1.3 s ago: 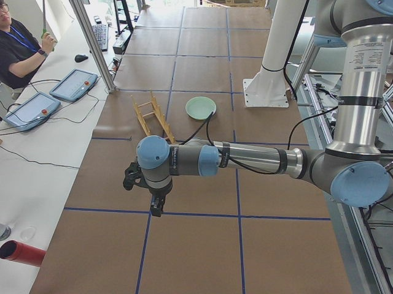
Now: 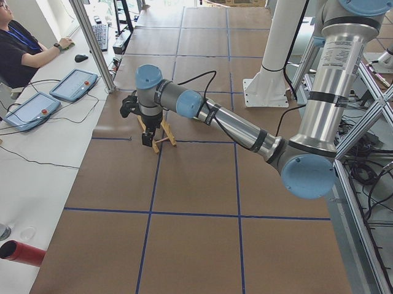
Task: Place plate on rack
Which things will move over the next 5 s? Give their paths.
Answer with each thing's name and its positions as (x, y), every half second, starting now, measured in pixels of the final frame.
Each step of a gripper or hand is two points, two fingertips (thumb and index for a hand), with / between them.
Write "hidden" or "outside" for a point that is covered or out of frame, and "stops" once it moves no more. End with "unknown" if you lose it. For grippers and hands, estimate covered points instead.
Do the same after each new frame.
pale green plate: (201, 108) (201, 108) (201, 108) (201, 108) (201, 108) (201, 108) (201, 107) (202, 106) (200, 99) (187, 73) (173, 65)
black robot gripper: (147, 146)/(149, 143) (161, 125)/(162, 122) (175, 105)/(176, 101) (188, 89)/(188, 86) (193, 94)/(193, 91) (199, 100)/(199, 96) (200, 99)/(200, 96) (200, 97)/(200, 94) (197, 89)/(197, 87) (187, 61)/(187, 59) (174, 53)/(174, 50)
human hand on the left: (69, 39)/(75, 43) (73, 45)/(79, 48) (77, 50)/(83, 53) (80, 54)/(86, 56) (80, 54)/(86, 55) (79, 53)/(86, 55) (73, 49)/(79, 51) (65, 43)/(71, 45) (59, 39)/(64, 41) stops

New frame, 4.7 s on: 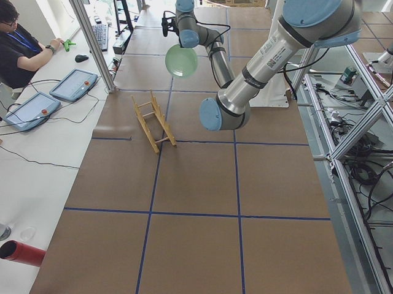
pale green plate: (181, 61) (166, 68) (150, 74) (134, 80) (135, 86) (136, 92) (140, 95) (142, 97) stops
black robot gripper: (182, 48)/(182, 46) (167, 56)/(168, 54) (153, 64)/(153, 62) (138, 72)/(139, 70) (139, 78)/(140, 76) (141, 84)/(141, 81) (144, 88)/(144, 84) (145, 96)/(146, 92) (145, 115)/(147, 111) (143, 142)/(145, 138) (141, 174)/(143, 170)
human hand on the left: (59, 39)/(64, 41) (59, 39)/(64, 41) (59, 39)/(64, 41) (59, 39)/(64, 41) (59, 39)/(64, 41) (59, 39)/(64, 41) (59, 39)/(64, 41) (59, 39)/(64, 40) (58, 37)/(64, 38) (47, 29)/(52, 29) (29, 16)/(34, 16)

